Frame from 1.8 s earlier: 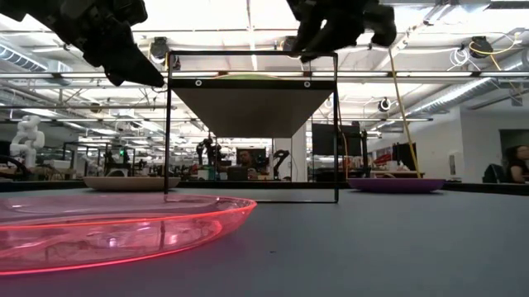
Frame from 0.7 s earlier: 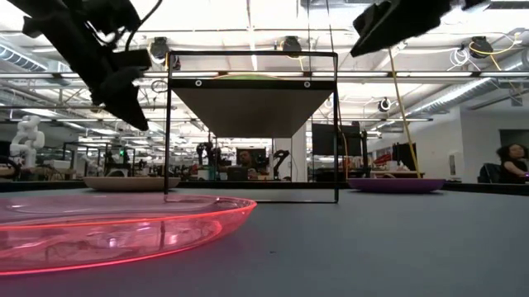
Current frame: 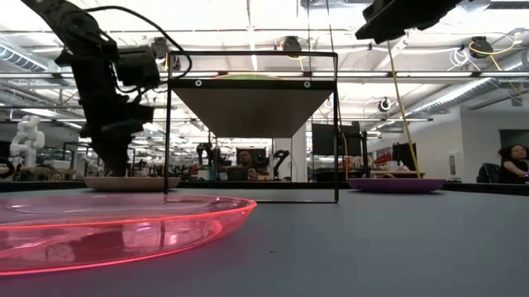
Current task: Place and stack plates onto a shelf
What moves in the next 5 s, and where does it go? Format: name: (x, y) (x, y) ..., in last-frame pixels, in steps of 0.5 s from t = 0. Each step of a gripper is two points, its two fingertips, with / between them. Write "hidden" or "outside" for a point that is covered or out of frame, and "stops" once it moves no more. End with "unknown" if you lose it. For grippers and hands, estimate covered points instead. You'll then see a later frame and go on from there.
beige plate: (131, 183) (131, 183) (131, 183) (130, 180) (128, 161) (139, 123) (159, 95) (173, 82) (189, 69) (216, 57) (239, 34)
robot's left gripper: (120, 175)/(123, 176) (126, 171)/(131, 176) (125, 182)/(124, 189) (123, 185)/(122, 185) (127, 160)/(127, 161) (137, 121)/(137, 121) (154, 89)/(153, 89) (160, 73)/(160, 73) (169, 65)/(168, 65) (191, 58)/(190, 58) (214, 43)/(214, 43)
robot's right gripper: (362, 33)/(353, 38) (355, 36)/(347, 40) (353, 34)/(345, 38) (353, 34)/(346, 39) (358, 43)/(351, 47) (363, 49)/(355, 53) stops

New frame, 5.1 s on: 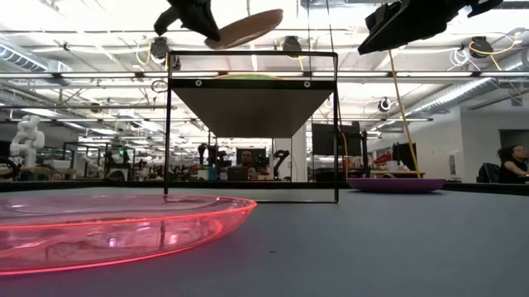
beige plate: (244, 30) (264, 69) (261, 76) (259, 80) hidden hidden hidden hidden hidden hidden hidden
robot's left gripper: (220, 40)/(219, 41) (235, 74)/(234, 75) (232, 83)/(231, 83) (232, 86)/(231, 86) (234, 85)/(231, 86) (239, 81)/(235, 81) (237, 82)/(236, 82) (238, 94)/(238, 94) (236, 62)/(236, 62) (221, 16)/(221, 16) (207, 13)/(207, 13)
robot's right gripper: (364, 50)/(355, 54) (364, 51)/(356, 55) (365, 52)/(356, 55) (365, 52)/(356, 56) (365, 52)/(356, 56) (365, 52)/(357, 56) (365, 52)/(357, 56) (365, 52)/(357, 56) (365, 52)/(357, 56) (362, 45)/(353, 52) (373, 28)/(355, 41)

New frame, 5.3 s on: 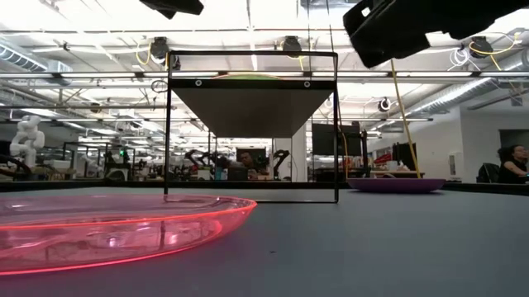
translucent pink plate: (106, 231) (106, 231) (106, 231) (106, 231) (106, 231) (101, 229) (95, 209) (93, 224) stops
robot's left gripper: (201, 10)/(201, 10) (170, 8)/(170, 8) (153, 29)/(153, 29) (157, 21)/(157, 21) stops
robot's right gripper: (370, 34)/(347, 49) (333, 104)/(303, 107) (303, 176)/(264, 148) (273, 154)/(240, 127) (259, 227)/(224, 185) (242, 235)/(216, 200) (234, 230)/(232, 227) (243, 236)/(243, 236) (299, 213)/(291, 205) (258, 210)/(235, 186) (227, 221)/(205, 195)

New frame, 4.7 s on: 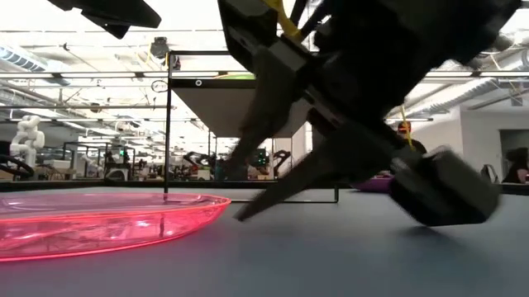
translucent pink plate: (94, 224) (94, 224) (92, 215) (95, 195) (113, 163) (152, 40) (225, 2) hidden (256, 2) (248, 22) (248, 46)
robot's left gripper: (158, 21)/(158, 21) (158, 21)/(158, 21) (158, 21)/(158, 21) (158, 21)/(158, 21) (155, 19)/(155, 19) (160, 20)/(160, 20) (167, 16)/(167, 16) (175, 15)/(175, 15) outside outside outside
robot's right gripper: (238, 223)/(215, 198) (227, 235)/(204, 210) (216, 240)/(215, 238) (221, 198)/(221, 198) (250, 195)/(250, 195) (291, 17)/(291, 17) outside outside outside (289, 4)/(289, 4) (290, 42)/(290, 42)

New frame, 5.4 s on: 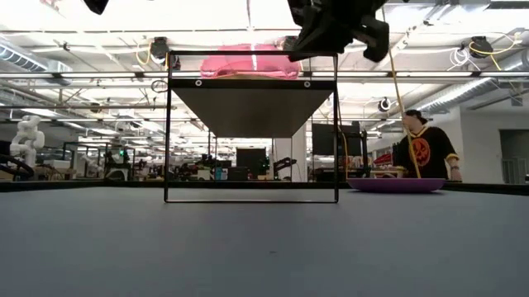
translucent pink plate: (250, 65) (253, 78) (250, 82) stops
purple plate: (396, 185) (396, 185) (396, 185) (396, 185) (396, 185) (396, 185) (396, 185) (399, 181) (394, 149) (389, 117) (376, 82)
robot's left gripper: outside outside (153, 2)/(153, 2) (160, 10)/(160, 10) (168, 18)/(168, 18) (172, 24)/(172, 24) (172, 25)/(172, 25) (172, 25)/(172, 25) (175, 28)/(175, 28) (180, 27)/(180, 27) (193, 19)/(192, 16)
robot's right gripper: (287, 58)/(287, 58) (291, 67)/(286, 63) (321, 42)/(314, 41) (362, 108)/(361, 108) (384, 156)/(389, 154) (383, 180)/(387, 175) (387, 186)/(388, 185) (383, 181)/(383, 181) (389, 149)/(389, 149) (385, 103)/(385, 103) (380, 62)/(380, 62)

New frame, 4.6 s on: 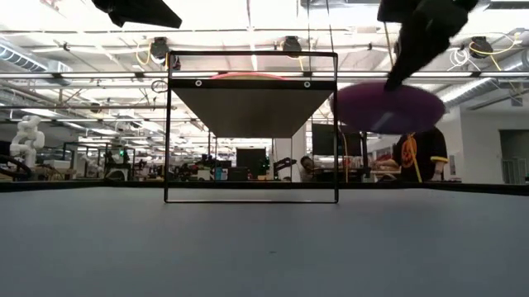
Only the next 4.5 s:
purple plate: (388, 108) (373, 76) (354, 45) (326, 18) (299, 4) (284, 3) (275, 3) (269, 3) (262, 2) (255, 1)
robot's left gripper: (182, 24)/(182, 24) (199, 11)/(198, 8) outside outside outside outside outside outside outside outside
robot's right gripper: (384, 92)/(384, 92) (377, 54)/(377, 54) (367, 24)/(367, 24) outside outside outside outside outside outside outside

